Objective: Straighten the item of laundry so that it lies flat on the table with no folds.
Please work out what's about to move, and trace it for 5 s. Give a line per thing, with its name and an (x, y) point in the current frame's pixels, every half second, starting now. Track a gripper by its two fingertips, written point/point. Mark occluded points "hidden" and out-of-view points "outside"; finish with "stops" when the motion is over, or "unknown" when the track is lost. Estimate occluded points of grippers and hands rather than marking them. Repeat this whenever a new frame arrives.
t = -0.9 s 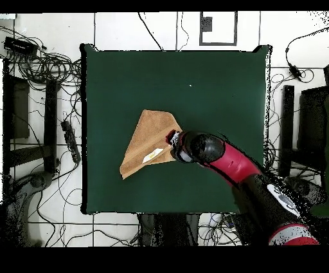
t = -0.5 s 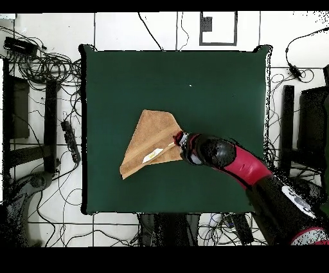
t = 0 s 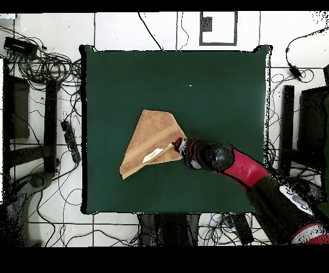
robot gripper: (172, 147)/(172, 143) (166, 149)/(166, 145) (165, 151)/(165, 147) (165, 154)/(165, 150) (165, 154)/(164, 151) (165, 155)/(164, 151) (166, 154)/(165, 150) (171, 151)/(171, 147) (179, 149)/(180, 146) stops

